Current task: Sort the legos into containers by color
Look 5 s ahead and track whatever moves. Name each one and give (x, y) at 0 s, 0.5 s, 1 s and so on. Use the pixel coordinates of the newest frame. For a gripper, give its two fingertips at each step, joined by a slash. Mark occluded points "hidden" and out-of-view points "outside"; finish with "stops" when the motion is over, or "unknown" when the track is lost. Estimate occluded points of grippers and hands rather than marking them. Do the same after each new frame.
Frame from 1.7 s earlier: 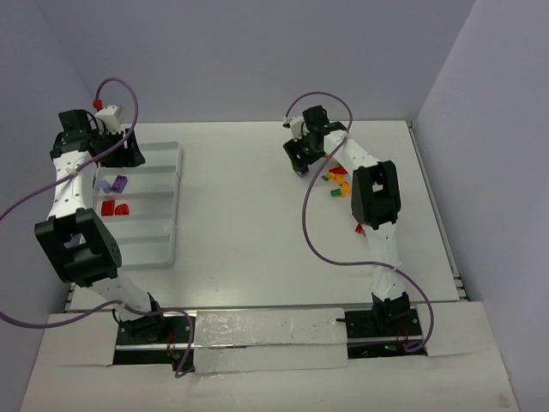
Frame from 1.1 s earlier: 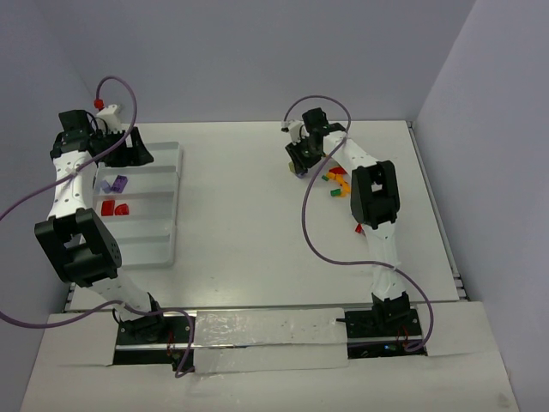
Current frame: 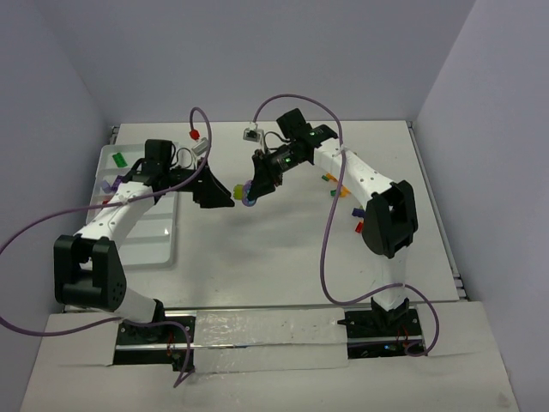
small lime green brick: (238, 191) (237, 195) (236, 198) (235, 202) (169, 212) (104, 221) (104, 226) (103, 231) hidden hidden hidden
rounded purple brick: (249, 193) (248, 196) (246, 199) (245, 203) (249, 197) (252, 192) (253, 191) (253, 190) (244, 189) (235, 192) (230, 192)
robot's left gripper: (231, 194)/(234, 202) (235, 190)/(238, 196) (240, 193)/(240, 195) (234, 197)/(235, 200) (163, 198)/(169, 199) (99, 219)/(110, 218) (92, 226)/(103, 225) (93, 222)/(113, 219) (169, 167)/(183, 175) (223, 187)/(225, 196) (233, 193)/(233, 198)
robot's right gripper: (248, 199)/(249, 195) (247, 202)/(248, 198) (247, 204)/(248, 201) (245, 207)/(246, 203) (251, 198)/(252, 194) (252, 197)/(254, 193) (253, 197)/(255, 192) (253, 195)/(255, 190) (245, 194)/(246, 190) (233, 197)/(233, 192) (232, 199)/(233, 194)

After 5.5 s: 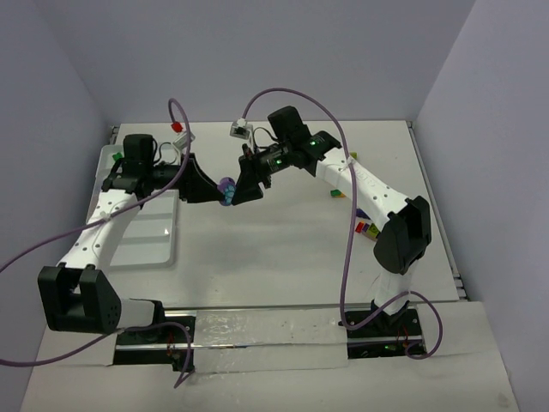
rounded purple brick: (226, 191) (159, 181) (127, 176) (127, 182) stops
robot's left gripper: (224, 192)/(224, 195) (153, 184)/(161, 184) (123, 177)/(133, 176) (125, 184)/(134, 183) (122, 185)/(132, 184) (117, 178)/(137, 176) (133, 151)/(154, 151) (140, 154)/(161, 154) stops
robot's right gripper: (231, 202)/(234, 190) (242, 189)/(252, 176) (251, 189)/(265, 176) (258, 188)/(273, 176) (270, 179)/(288, 167) (292, 149)/(315, 142) (297, 151)/(319, 141) (301, 150)/(320, 141) (298, 148)/(315, 139) (302, 148)/(314, 140) (305, 151)/(311, 147)

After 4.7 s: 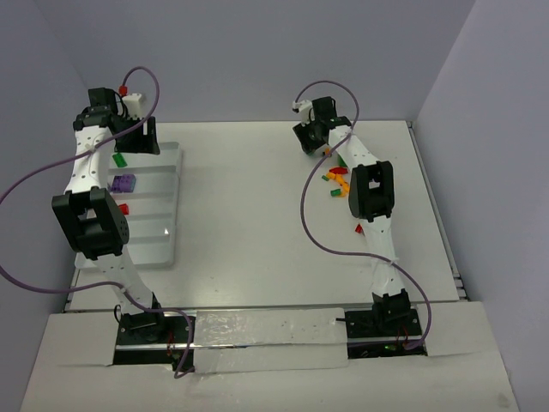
small green brick: (311, 151) (305, 155) (278, 146) (256, 156) (245, 160) (244, 161) (244, 161) (198, 158) hidden hidden (128, 161)
small red brick: hidden hidden (273, 139) (262, 154) (252, 157) (251, 158) (251, 159) (269, 147) (280, 144) (280, 152) (273, 156)
robot's left gripper: (139, 151)/(159, 152) (140, 151)/(161, 152) (178, 168)/(195, 171) (220, 169)/(234, 181) (230, 165)/(244, 177) (237, 161)/(249, 173) (242, 163)/(248, 169) (200, 166)/(208, 170) (125, 146)/(135, 145) (123, 152)/(132, 151) (122, 161)/(135, 159)
robot's right gripper: (304, 150)/(313, 144) (303, 154)/(309, 150) (279, 135)/(284, 135) (258, 152)/(260, 157) (248, 155)/(249, 160) (247, 157)/(248, 163) (246, 159)/(247, 165) (267, 142)/(268, 148) (273, 143)/(277, 147) (275, 153)/(280, 155) (269, 157)/(274, 158)

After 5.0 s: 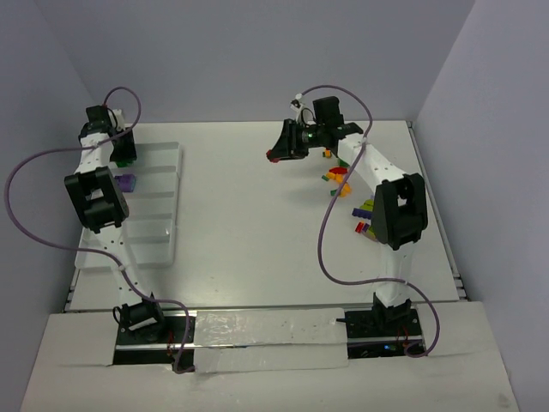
small red brick: (273, 156) (264, 163) (246, 178) (237, 187) (234, 187) (187, 182) (134, 190) (111, 200) (105, 203) (99, 207) (98, 211)
robot's left gripper: (121, 160)/(135, 158) (142, 148)/(157, 144) (224, 186)/(229, 182) (233, 187)/(236, 182) (236, 186)/(237, 183) (202, 176)/(204, 175) (120, 194)/(127, 193) (101, 202)/(108, 201) (97, 201)/(104, 201) (90, 203)/(100, 203) (89, 180)/(109, 181)
robot's right gripper: (268, 157)/(274, 159) (262, 166)/(269, 163) (242, 183)/(247, 175) (236, 193)/(240, 185) (234, 193)/(238, 184) (232, 197)/(246, 174) (252, 180)/(269, 162) (258, 180)/(275, 163) (258, 180)/(276, 163) (258, 181)/(276, 164) (270, 174)/(290, 160)

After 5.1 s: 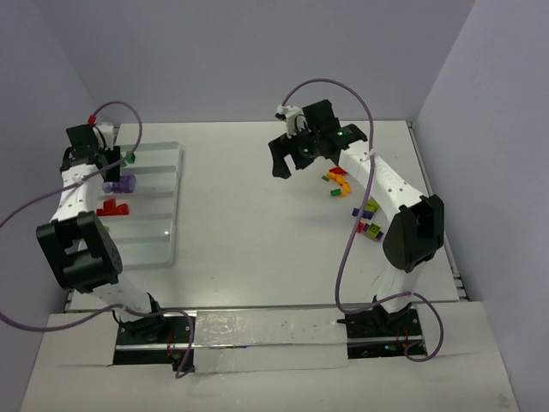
long lime green brick: hidden hidden hidden (348, 157) (348, 157) (346, 155) (320, 130) (263, 157) (234, 174) (231, 176) (198, 175)
flat green brick: hidden (344, 161) (344, 161) (344, 161) (344, 161) (343, 159) (322, 136) (267, 163) (240, 179) (237, 181) (243, 178)
robot's left gripper: (94, 175)/(113, 176) (182, 157)/(198, 163) (187, 160)/(204, 166) (188, 161)/(204, 167) (186, 160)/(203, 166) (183, 159)/(206, 167) (167, 150)/(188, 150) (207, 174)/(207, 166) (230, 180)/(225, 169) (231, 176)/(229, 173) (209, 174)/(208, 170)
robot's right gripper: (274, 173)/(294, 160) (331, 172)/(354, 163) (333, 165)/(352, 161) (334, 160)/(351, 157) (338, 162)/(349, 160) (340, 160)/(348, 159) (323, 134)/(331, 130) (256, 168)/(260, 160) (237, 184)/(240, 176) (234, 188)/(236, 179) (237, 184)/(240, 175)

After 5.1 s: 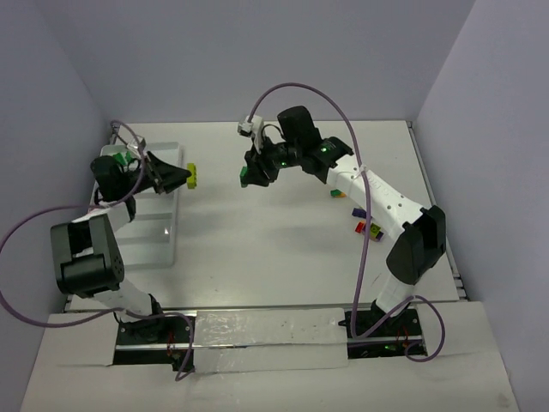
long lime green brick: (191, 175) (135, 203) (116, 226) (115, 228) (115, 229) (116, 228) (118, 227) hidden hidden hidden hidden
flat green brick: (244, 177) (251, 176) (255, 174) (256, 174) (256, 174) (256, 174) (256, 174) (250, 176) (251, 169) (253, 170) (255, 172)
robot's left gripper: (190, 176)/(190, 171) (127, 199)/(136, 197) (110, 223)/(119, 222) (106, 225)/(116, 225) (111, 226)/(120, 226) (106, 223)/(120, 223) (111, 188)/(129, 189) (196, 181)/(206, 187) (227, 176)/(238, 184) (232, 169)/(244, 177) (243, 171)/(255, 180)
robot's right gripper: (242, 180)/(245, 171) (249, 179)/(253, 170) (253, 177)/(257, 169) (254, 178)/(257, 169) (254, 177)/(259, 169) (255, 177)/(259, 169) (254, 175)/(259, 168) (247, 172)/(251, 172) (250, 163)/(255, 167) (252, 164)/(258, 168) (254, 166)/(259, 170)

